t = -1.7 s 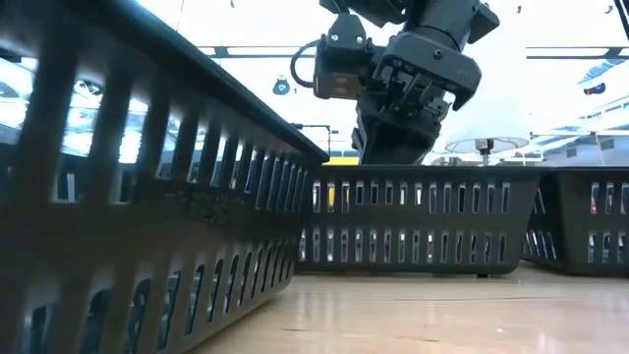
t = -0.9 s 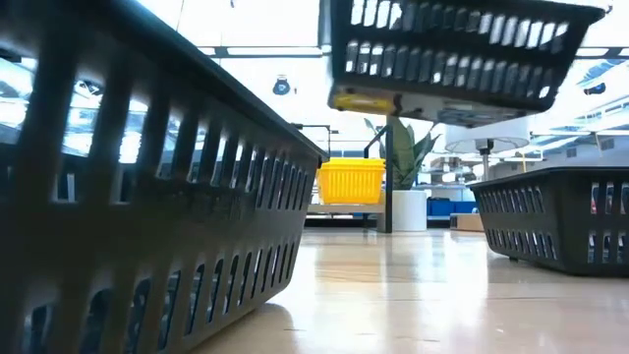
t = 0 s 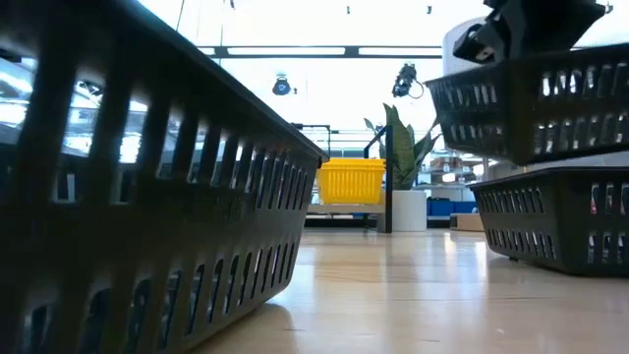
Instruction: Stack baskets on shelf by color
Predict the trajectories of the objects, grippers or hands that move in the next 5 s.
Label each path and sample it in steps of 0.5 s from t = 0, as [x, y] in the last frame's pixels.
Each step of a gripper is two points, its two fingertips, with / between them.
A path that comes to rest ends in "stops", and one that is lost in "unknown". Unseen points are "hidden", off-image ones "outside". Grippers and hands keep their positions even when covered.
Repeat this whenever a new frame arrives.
black slotted basket: [545, 106] [574, 113] [580, 109] [578, 139] [576, 177] [575, 207] stops
black slotted basket: [138, 197] [138, 197] [138, 197] [138, 197] [138, 197] [138, 197] [138, 197] [138, 197] [169, 199] [326, 208] [402, 216]
robot's right gripper: [514, 106]/[513, 107] [542, 101]/[541, 102] [553, 130]/[551, 131] [549, 151]/[548, 151] [554, 152]/[547, 155] [526, 117]/[510, 130] [419, 86]/[404, 110] [252, 101]/[261, 136] [217, 140]/[239, 171] [303, 230]/[309, 229] [339, 218]/[338, 209]

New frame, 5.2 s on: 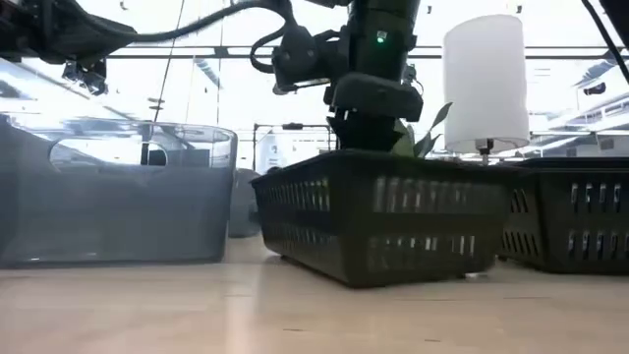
black slotted basket: [383, 217] [370, 216] [370, 216] [347, 216] [347, 216] [347, 216] [352, 217] [373, 200] [390, 113] [499, 34] [550, 83]
robot's right gripper: [342, 203]/[341, 193] [346, 163]/[340, 159] [318, 205]/[304, 191] [270, 178]/[261, 161] [340, 147]/[342, 153] [373, 203]/[376, 210] [352, 211]/[355, 212] [348, 207]/[348, 207] [348, 99]/[348, 100] [425, 53]/[425, 54] [489, 92]/[488, 93]

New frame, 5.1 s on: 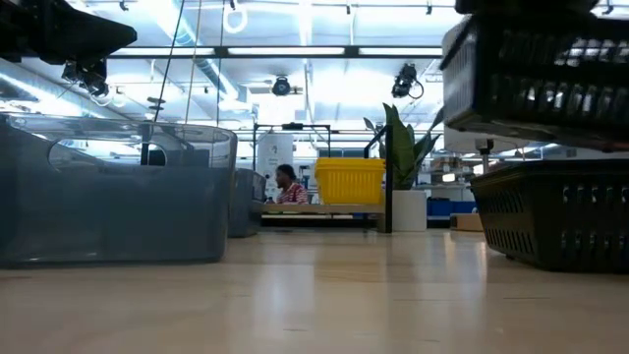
black slotted basket: [578, 209] [582, 210] [586, 210] [588, 208] [588, 208] [573, 208] [480, 208] [432, 208] stops
black slotted basket: [578, 219] [582, 220] [586, 220] [588, 219] [588, 219] [573, 219] [480, 218] [432, 217] stops
black slotted basket: [560, 83] [579, 114] [593, 151] [588, 198] [588, 198] [573, 198] [480, 200] [432, 201] stops
robot's right gripper: [500, 95]/[500, 96] [544, 120]/[543, 121] [559, 135]/[551, 140] [575, 139]/[563, 148] [563, 145]/[547, 155] [575, 243]/[552, 245] [376, 198]/[376, 200] [367, 156]/[364, 158] [473, 124]/[440, 133] [559, 112]/[491, 125] [543, 111]/[485, 122]

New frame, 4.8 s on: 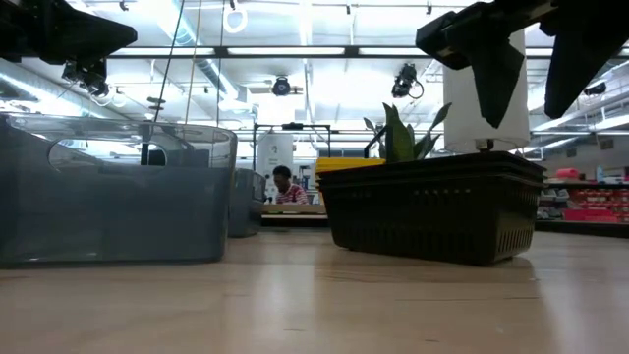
black slotted basket: [432, 208] [432, 208] [432, 208] [430, 196] [424, 166] [418, 136] [403, 86] [403, 88] [389, 95] [383, 79] [386, 42]
black slotted basket: [432, 217] [432, 217] [432, 217] [430, 205] [424, 174] [418, 144] [403, 93] [403, 96] [389, 103] [383, 86] [386, 49]
black slotted basket: [432, 201] [432, 201] [432, 201] [430, 188] [424, 158] [418, 128] [403, 78] [403, 81] [389, 88] [383, 72] [386, 35]
robot's right gripper: [554, 115]/[494, 126] [557, 157]/[497, 161] [540, 216]/[487, 208] [509, 232]/[495, 229] [494, 216]/[490, 215] [456, 159]/[454, 159] [428, 87]/[426, 88] [423, 92]/[422, 93] [423, 93]/[421, 93] [401, 86]/[399, 87] [396, 13]/[394, 14]

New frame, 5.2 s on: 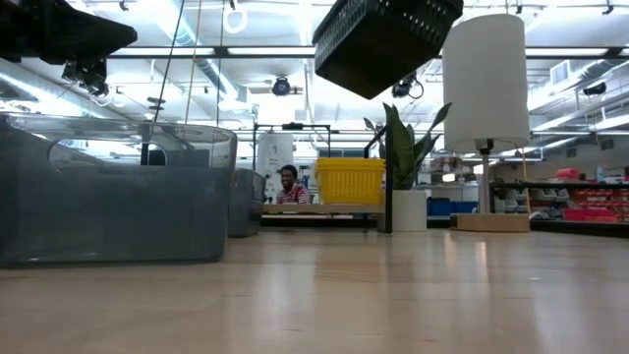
black slotted basket: [386, 35] [384, 37] [381, 38] [372, 37] [343, 36] [310, 75] [283, 113] [280, 143] [281, 162] [282, 175] [280, 183]
black slotted basket: [386, 42] [384, 43] [381, 45] [371, 44] [341, 41] [308, 81] [281, 118] [278, 147] [280, 166] [281, 179] [280, 187]
black slotted basket: [387, 29] [385, 30] [382, 31] [373, 30] [345, 30] [312, 70] [284, 108] [282, 138] [283, 158] [282, 172] [280, 180]
robot's right gripper: [397, 8]/[395, 9] [396, 9]/[395, 10] [388, 17]/[386, 18] [385, 16]/[383, 17] outside [291, 68]/[291, 68] [259, 105]/[259, 106] [253, 151]/[254, 151] [270, 165]/[270, 165] stops

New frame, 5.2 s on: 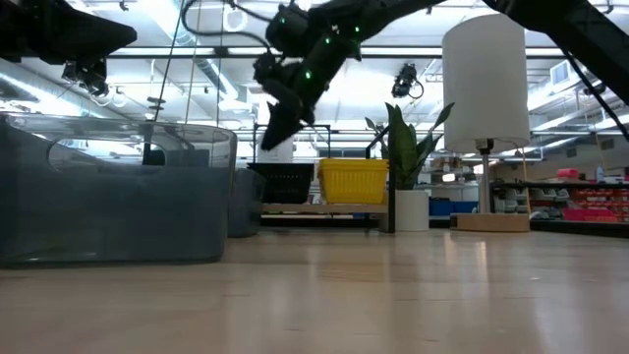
translucent gray bin: [177, 202] [177, 202] [177, 202] [177, 202] [179, 202] [193, 202] [253, 202] [331, 203] [343, 203] stops
robot's right gripper: [263, 149]/[266, 150] [259, 148]/[256, 147] [279, 170]/[257, 158] [273, 171]/[249, 157] [265, 198]/[243, 181] [282, 211]/[257, 196] [341, 208]/[316, 201] [452, 156]/[421, 167] [317, 61]/[301, 74] [150, 5]/[152, 35] [131, 167]/[131, 163]

